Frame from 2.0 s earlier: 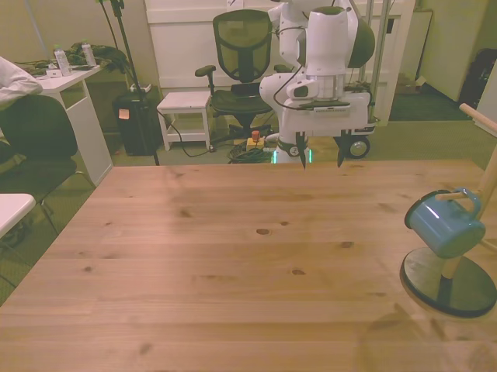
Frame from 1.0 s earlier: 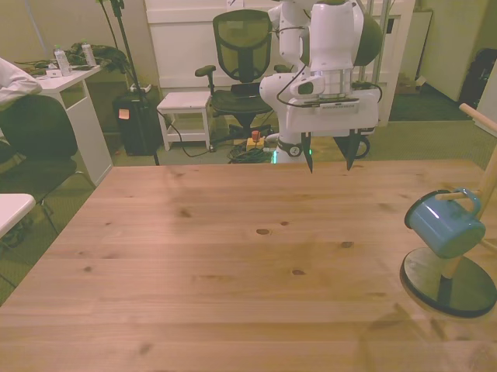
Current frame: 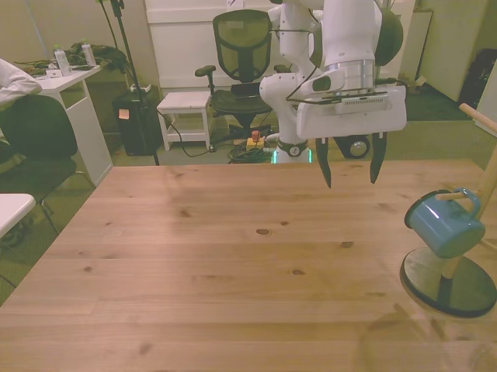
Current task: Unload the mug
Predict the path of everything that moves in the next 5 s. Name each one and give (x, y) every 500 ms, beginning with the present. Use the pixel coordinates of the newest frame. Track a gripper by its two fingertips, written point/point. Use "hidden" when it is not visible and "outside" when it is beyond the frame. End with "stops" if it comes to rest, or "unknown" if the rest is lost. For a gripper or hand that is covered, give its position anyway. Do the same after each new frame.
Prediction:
gripper: (332, 183)/(372, 179) (346, 189)/(387, 185) (349, 190)/(392, 185) (360, 200)/(405, 195) (365, 199)/(410, 193) (365, 200)/(410, 194) (368, 204)/(412, 198) (376, 218)/(418, 213) (387, 225)/(417, 218) (412, 228)/(436, 217) (420, 226)/(443, 213)

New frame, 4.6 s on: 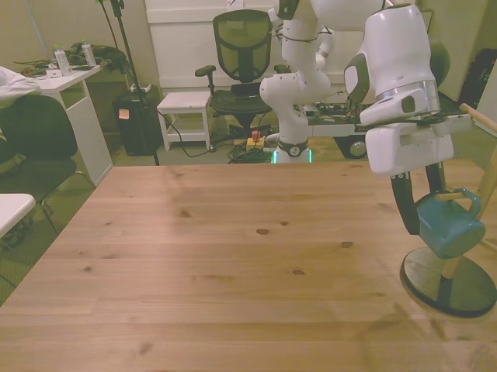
blue enamel mug: (446, 223) (446, 223) (446, 223) (445, 220) (447, 218) (450, 215) (452, 209) (439, 208) (418, 208) (397, 208) (372, 191)
gripper: (417, 227)/(440, 215) (420, 225)/(443, 213) (421, 227)/(441, 216) (427, 224)/(437, 218) (430, 221)/(432, 219) (431, 220)/(431, 220) (435, 212)/(435, 212) (418, 214)/(418, 214) (400, 214)/(400, 214) (370, 214)/(370, 214) (352, 198)/(352, 198)

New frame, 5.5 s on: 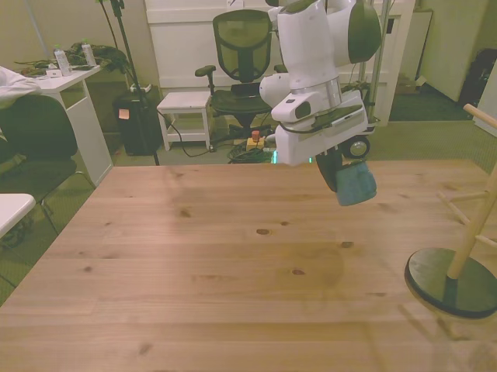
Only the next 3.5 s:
blue enamel mug: (353, 183) (348, 189) (342, 195) (345, 212) (352, 216) stops
gripper: (336, 187)/(336, 187) (326, 188)/(327, 188) (325, 198)/(325, 198) (329, 214)/(329, 214) (338, 212)/(338, 212) stops

